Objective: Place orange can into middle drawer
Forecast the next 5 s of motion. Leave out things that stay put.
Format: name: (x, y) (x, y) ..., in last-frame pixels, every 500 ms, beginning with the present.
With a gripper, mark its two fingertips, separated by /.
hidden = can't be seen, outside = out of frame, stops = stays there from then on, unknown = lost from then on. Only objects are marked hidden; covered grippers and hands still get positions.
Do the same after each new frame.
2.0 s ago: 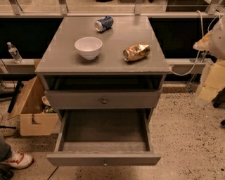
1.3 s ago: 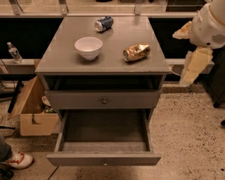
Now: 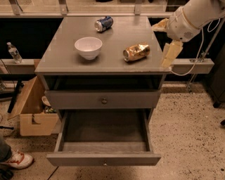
orange can: (136, 52) (136, 52) (136, 52) (136, 52) (136, 52) (136, 52) (136, 52) (135, 53) (138, 52) (142, 51) (146, 55)
robot gripper: (152, 28)/(163, 69) (149, 30)/(158, 68) (147, 32)/(155, 68) (145, 33)/(153, 68) (144, 33)/(153, 67) (141, 33)/(150, 66) (136, 36)/(148, 67) (136, 43)/(143, 64) (139, 44)/(144, 61) (144, 44)/(148, 61) (148, 48)/(151, 66)

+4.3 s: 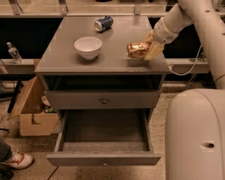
orange can: (141, 50) (145, 54) (149, 57) (151, 61) (150, 66) (144, 84) (137, 98) (132, 110) (129, 125) (128, 129) (126, 132)
robot gripper: (142, 43)/(146, 59) (147, 47)/(150, 64) (151, 50)/(154, 69) (154, 54)/(156, 74) (153, 59)/(154, 78) (148, 78)/(147, 96) (142, 92)/(140, 110) (138, 105)/(135, 121) (135, 121)/(131, 136) (133, 124)/(129, 139) (132, 128)/(127, 142)

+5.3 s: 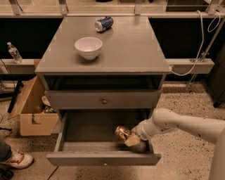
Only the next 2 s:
robot gripper: (130, 131)/(126, 143) (130, 131)/(125, 143) (130, 129)/(125, 141) (133, 126)/(126, 141) (140, 121)/(130, 144)

